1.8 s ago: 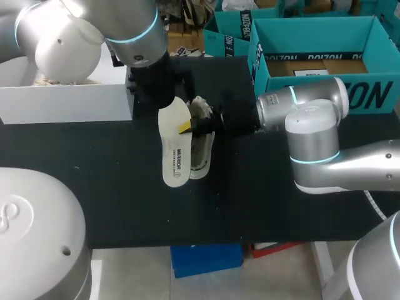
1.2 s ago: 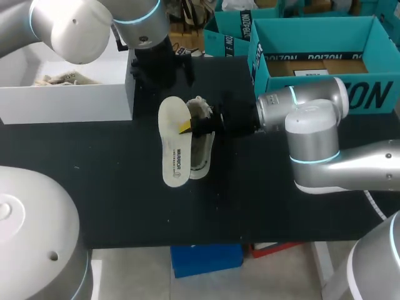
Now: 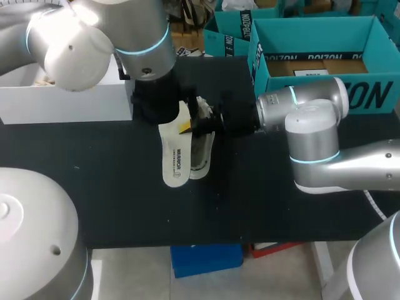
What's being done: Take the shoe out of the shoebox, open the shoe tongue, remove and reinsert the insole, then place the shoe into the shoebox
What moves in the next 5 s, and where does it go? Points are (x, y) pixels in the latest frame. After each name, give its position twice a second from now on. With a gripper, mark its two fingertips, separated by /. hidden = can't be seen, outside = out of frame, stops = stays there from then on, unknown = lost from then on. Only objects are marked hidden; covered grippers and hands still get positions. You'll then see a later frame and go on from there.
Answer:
robot's left gripper: (192, 118)/(158, 124) (191, 141)/(154, 145) (188, 154)/(151, 160) (167, 142)/(134, 155) (149, 140)/(127, 161) (137, 134)/(133, 162) (134, 144)/(138, 170) (147, 136)/(154, 160) (164, 126)/(167, 145) (171, 126)/(172, 136) (175, 131)/(176, 134)

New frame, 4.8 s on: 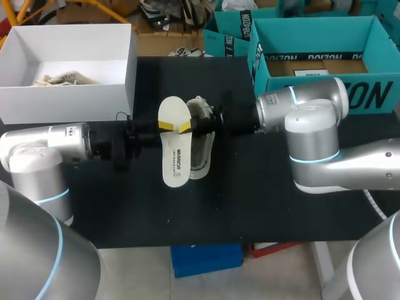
white insole: (175, 141) (172, 150) (166, 160) (144, 179) (136, 192) (141, 193) (154, 174) (172, 170) (184, 161) (189, 153) (190, 153)
robot's left gripper: (174, 129)/(175, 137) (177, 135)/(177, 137) (168, 150)/(168, 152) (149, 169)/(149, 171) (140, 183)/(140, 185) (148, 187)/(147, 189) (160, 166)/(159, 168) (177, 164)/(175, 166) (188, 156)/(187, 157) (193, 148)/(192, 149) (196, 143)/(194, 145)
robot's right gripper: (177, 131)/(178, 132) (179, 129)/(180, 132) (189, 125)/(199, 143) (207, 135)/(221, 155) (222, 140)/(239, 160) (232, 139)/(251, 160) stops

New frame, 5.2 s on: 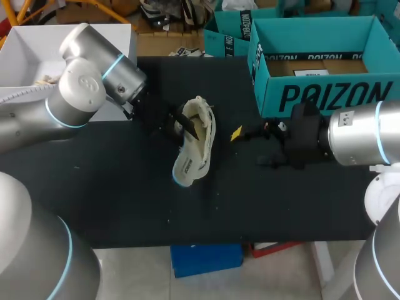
robot's left gripper: (199, 139)/(192, 146) (192, 149)/(187, 153) (190, 154)/(189, 155) (195, 145)/(194, 146) (202, 137)/(186, 154) (200, 142)/(180, 160) (188, 158)/(181, 162) (187, 158)/(187, 158) (181, 161)/(180, 162) (187, 152)/(186, 153) (189, 151)/(188, 151)

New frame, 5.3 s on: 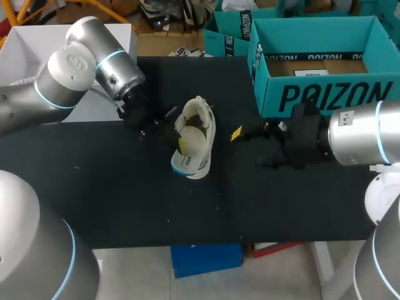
white insole: (190, 151) (191, 147) (192, 146) (193, 144) (195, 144) (195, 143) (195, 140) (195, 139) (195, 138) (194, 139) (193, 143)
robot's left gripper: (183, 154)/(182, 154) (185, 150)/(184, 151) (186, 148)/(185, 149) (188, 144)/(187, 144) (189, 146)/(189, 147) (190, 147)/(190, 148) (189, 142)/(189, 143) (188, 150)/(187, 150) (189, 145)/(189, 145) (190, 140)/(189, 141) (191, 138)/(183, 147)

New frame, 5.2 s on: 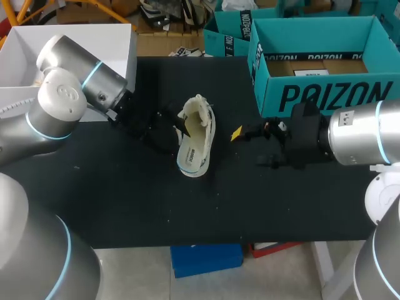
white insole: (193, 144) (193, 144) (194, 143) (195, 142) (194, 138) stops
robot's left gripper: (190, 136)/(177, 152) (191, 147)/(176, 162) (184, 158)/(183, 159) (188, 153)/(187, 153) (185, 146)/(184, 147) (185, 141)/(184, 142) (188, 142)/(187, 142) (189, 139)/(178, 151) (176, 150)/(175, 150) (182, 154)/(182, 154) (186, 154)/(186, 154)

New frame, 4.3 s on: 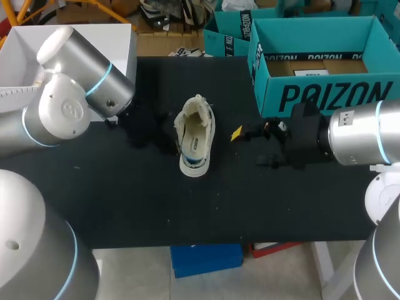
robot's left gripper: (179, 153)/(179, 153) (187, 157)/(187, 157) (179, 145)/(179, 145) (182, 142)/(182, 142) (184, 146)/(184, 146) (191, 155)/(191, 155) (188, 145)/(188, 145) (187, 156)/(187, 156) (195, 160)/(195, 160) (195, 164)/(195, 164) (199, 161)/(199, 161)

